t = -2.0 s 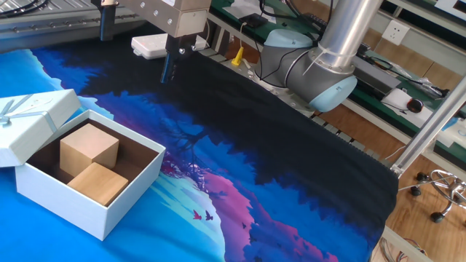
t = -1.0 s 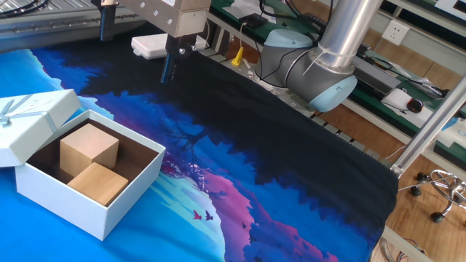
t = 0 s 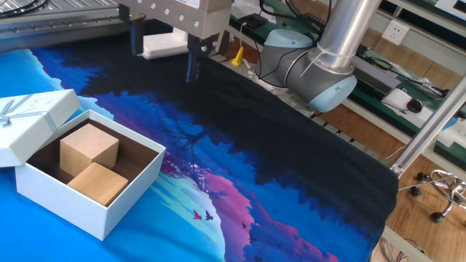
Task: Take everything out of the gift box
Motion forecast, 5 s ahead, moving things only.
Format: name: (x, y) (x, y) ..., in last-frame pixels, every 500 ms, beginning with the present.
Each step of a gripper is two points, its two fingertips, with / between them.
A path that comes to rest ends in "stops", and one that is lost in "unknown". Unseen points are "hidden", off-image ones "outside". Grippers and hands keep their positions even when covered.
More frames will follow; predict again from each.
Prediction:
robot gripper: (137, 55)/(191, 82) (151, 61)/(183, 77) (157, 68)/(165, 71) (146, 70)/(152, 73) (139, 74)/(145, 76) (139, 79)/(144, 81) (138, 82)/(144, 84) (143, 88)/(149, 90) (151, 92)/(157, 94) (154, 93)/(161, 95) (157, 95)/(163, 98)

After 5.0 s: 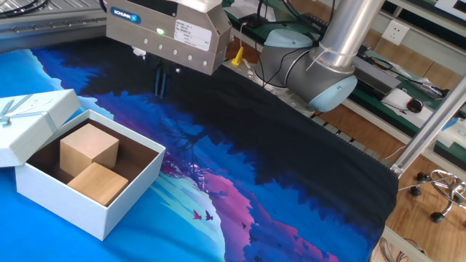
robot gripper: (157, 95)/(163, 98) (158, 95)/(164, 97) (160, 92)/(165, 94) (158, 88)/(164, 90) (152, 80)/(157, 83) (152, 81)/(157, 84) (126, 97)/(132, 100) (76, 116)/(92, 124) (67, 124)/(109, 148) (67, 132)/(114, 159) (72, 135)/(114, 159)

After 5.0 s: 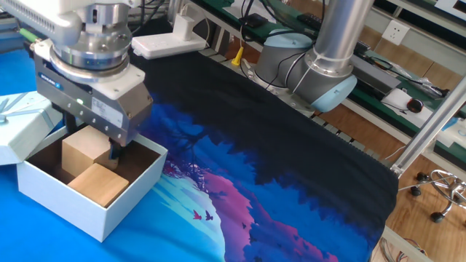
pale wooden cube: (90, 154) (95, 155) (96, 155) (96, 155) (96, 155) (111, 148) (136, 136) (159, 138) (199, 178) (187, 198) (185, 205)
robot gripper: (72, 135)/(114, 159) (79, 126)/(117, 150) (80, 130)/(117, 153) (79, 135)/(115, 158) (77, 143)/(112, 166) (91, 137)/(127, 160) (115, 124)/(152, 145) (138, 124)/(175, 145) (179, 160)/(215, 186) (169, 181)/(203, 209) (162, 182)/(210, 219)

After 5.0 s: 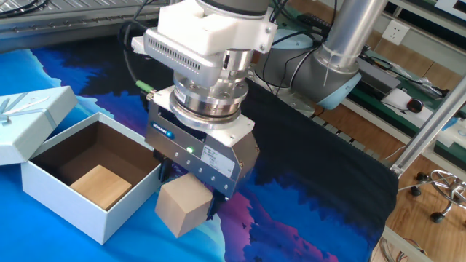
orange-brown wooden cube: (101, 197) (101, 197) (101, 197) (101, 197) (101, 197) (102, 197) (103, 198) (105, 199) (104, 198) (100, 196) (93, 192)
robot gripper: (162, 182)/(210, 219) (161, 147)/(217, 181) (125, 106)/(194, 140) (49, 132)/(113, 162) (53, 166)/(100, 186) (68, 170)/(115, 190) (79, 172)/(124, 192) (90, 173)/(134, 194) (87, 177)/(131, 198) (82, 178)/(125, 199) (76, 176)/(118, 198)

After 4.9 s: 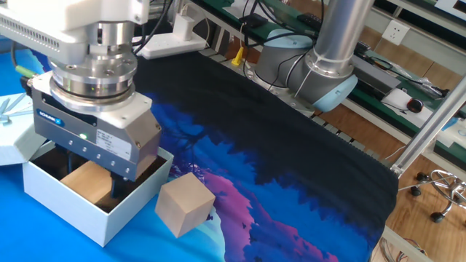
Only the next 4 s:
orange-brown wooden cube: (91, 191) (102, 196) (118, 175) (178, 151) (186, 163) (194, 174) (196, 178) (198, 179) (199, 180)
robot gripper: (73, 175)/(115, 197) (90, 180)/(127, 201) (106, 157)/(145, 178) (164, 132)/(205, 152) (174, 142)/(213, 164) (184, 151)/(221, 176) (180, 140)/(224, 168) (169, 119)/(227, 150) (163, 106)/(229, 140)

